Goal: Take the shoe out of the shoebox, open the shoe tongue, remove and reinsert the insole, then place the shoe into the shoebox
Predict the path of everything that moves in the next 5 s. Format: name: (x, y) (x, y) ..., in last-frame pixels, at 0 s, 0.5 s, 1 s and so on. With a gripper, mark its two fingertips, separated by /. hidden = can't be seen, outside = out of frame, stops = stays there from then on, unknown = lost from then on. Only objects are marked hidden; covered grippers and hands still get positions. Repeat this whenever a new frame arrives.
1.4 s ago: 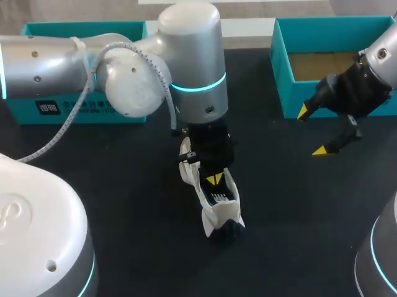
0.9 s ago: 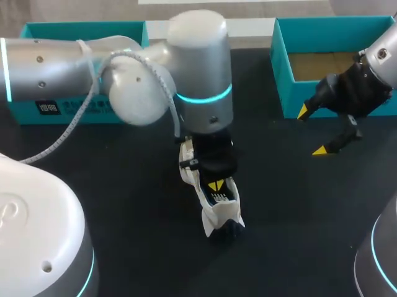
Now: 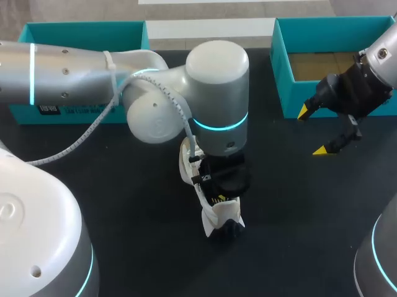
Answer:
robot's left gripper: (224, 199)/(223, 199) (223, 210)/(222, 210) (219, 198)/(219, 198) (217, 182)/(208, 186) (225, 178)/(195, 191) (229, 173)/(198, 187) (223, 156)/(193, 171) (214, 166)/(205, 170) (214, 169)/(203, 174) (215, 160)/(190, 181) (207, 165)/(192, 194)

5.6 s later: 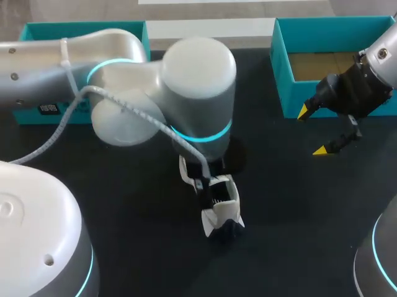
beige and white sneaker: (210, 184) (210, 184) (210, 184) (210, 184) (209, 182) (203, 170) (196, 145) (192, 119) (182, 106) (157, 91) (116, 65)
robot's left gripper: (199, 173)/(204, 206) (215, 192)/(226, 225) (220, 198)/(231, 230) (222, 205)/(235, 236) (225, 217)/(232, 232) (226, 222)/(228, 227) (210, 199)/(211, 204) (196, 163)/(197, 169) (190, 159)/(191, 165) (143, 130)/(143, 135) (97, 102)/(95, 106)

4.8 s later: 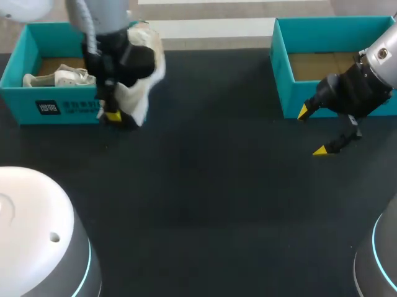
beige and white sneaker: (135, 74) (86, 51) (68, 42) (59, 34) (45, 17) (30, 8) (27, 5) (34, 4) (41, 6) (45, 14) (53, 24)
robot's left gripper: (117, 116)/(116, 121) (65, 89)/(62, 93) (45, 82)/(42, 86) (39, 79)/(36, 83) (20, 55)/(17, 59) (7, 31)/(4, 35) (12, 23)/(9, 27) (5, 22)/(0, 25) outside outside outside

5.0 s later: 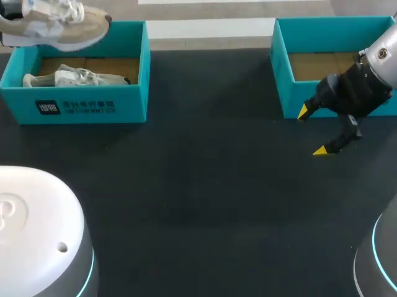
beige and white sneaker: (53, 24) (61, 26) (69, 28) (75, 36) (80, 47) (84, 53) (85, 56) (86, 58) stops
robot's left gripper: outside (12, 29)/(6, 28) (21, 28)/(15, 27) (29, 39)/(23, 38) (35, 50)/(30, 49) (39, 59)/(34, 59) (43, 65)/(38, 65) (50, 64)/(33, 63) (51, 49)/(39, 49) (47, 46)/(34, 46) (41, 47)/(16, 48)

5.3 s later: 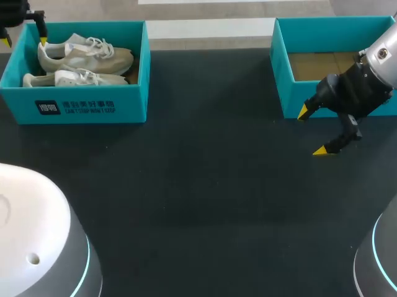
white sneaker with black logo: (76, 88) (76, 88) (76, 88) (76, 88) (76, 88) (75, 87) (72, 82) (70, 78) (67, 70) (63, 57) (59, 44)
robot's left gripper: (42, 47)/(12, 48) (42, 56)/(11, 55) (32, 73)/(18, 73) (27, 83)/(12, 83) (32, 84)/(17, 84) (38, 87)/(21, 87) (38, 96)/(22, 96) (28, 94)/(24, 94) (17, 71)/(12, 70) (4, 46)/outside (3, 47)/outside

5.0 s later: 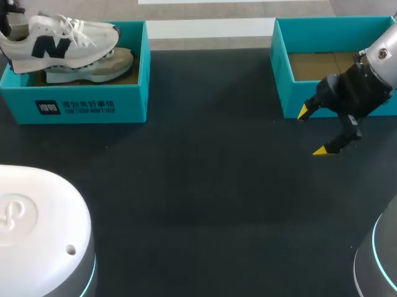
white sneaker with black logo: (59, 44) (65, 50) (81, 62) (116, 82) (142, 102) (157, 119) (171, 139) (189, 163) (195, 178) (197, 186) (197, 189)
robot's left gripper: (3, 47)/outside (5, 48)/outside (15, 65)/(10, 64) (52, 83)/(46, 83) (81, 111)/(75, 111) (88, 115)/(82, 114) (105, 139)/(100, 139) (126, 162)/(121, 162) (136, 179)/(132, 179) (139, 188)/(135, 187) (146, 192)/(135, 191)

